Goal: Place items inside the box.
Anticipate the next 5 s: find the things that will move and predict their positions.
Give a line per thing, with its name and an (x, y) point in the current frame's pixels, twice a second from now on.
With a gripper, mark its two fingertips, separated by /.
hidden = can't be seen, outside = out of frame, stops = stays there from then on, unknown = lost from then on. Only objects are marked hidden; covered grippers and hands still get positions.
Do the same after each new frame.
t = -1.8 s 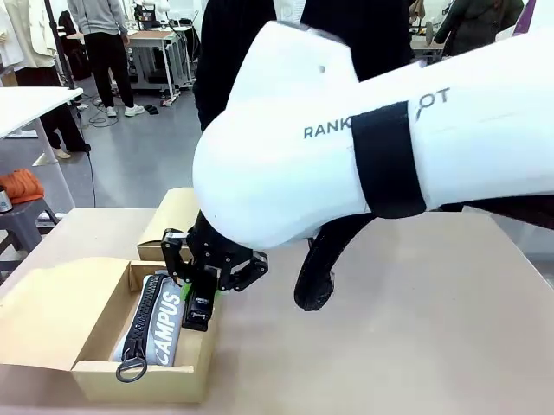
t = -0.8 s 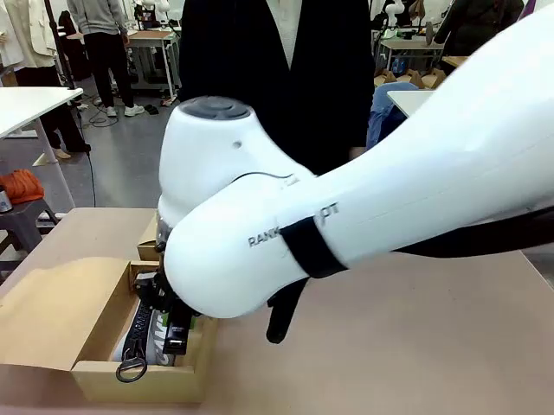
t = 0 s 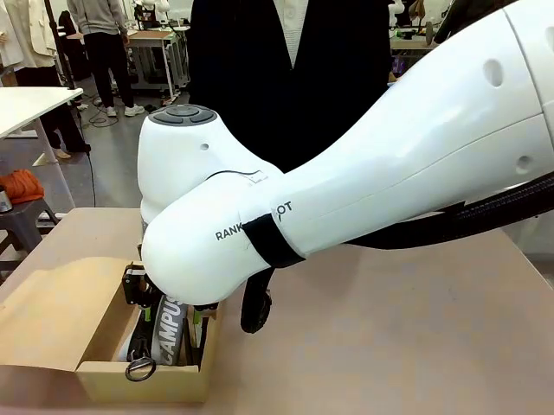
robot's left gripper: outside outside outside outside outside outside outside outside (16, 232)/(21, 200) (22, 230)/(27, 200) outside
robot's right gripper: (188, 313)/(146, 308) (200, 303)/(146, 296) (294, 294)/(243, 275) (391, 297)/(359, 255) (475, 309)/(474, 265) (467, 306)/(465, 262) stops

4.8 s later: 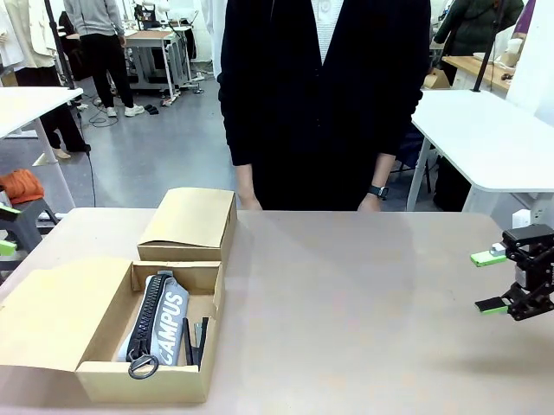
robot's left gripper: (0, 239)/(5, 206) outside outside outside outside/(7, 257) outside/(13, 252) outside/(16, 269) (10, 323)/(32, 287) (3, 319)/(23, 284) outside/(16, 284) (20, 326)/(43, 292)

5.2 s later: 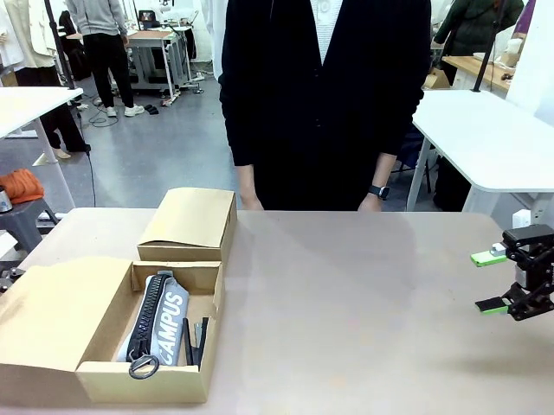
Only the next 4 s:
cardboard box with hinged lid: (114, 327) (128, 323) (141, 320) (152, 318) (153, 319) stops
robot's left gripper: (24, 325)/(49, 291) (28, 295)/(53, 263) (18, 266)/(53, 223) (120, 292)/(149, 254) (140, 312)/(166, 275) (81, 259)/(105, 227) (78, 257)/(102, 226) (68, 254)/(92, 226) (63, 260)/(87, 243)

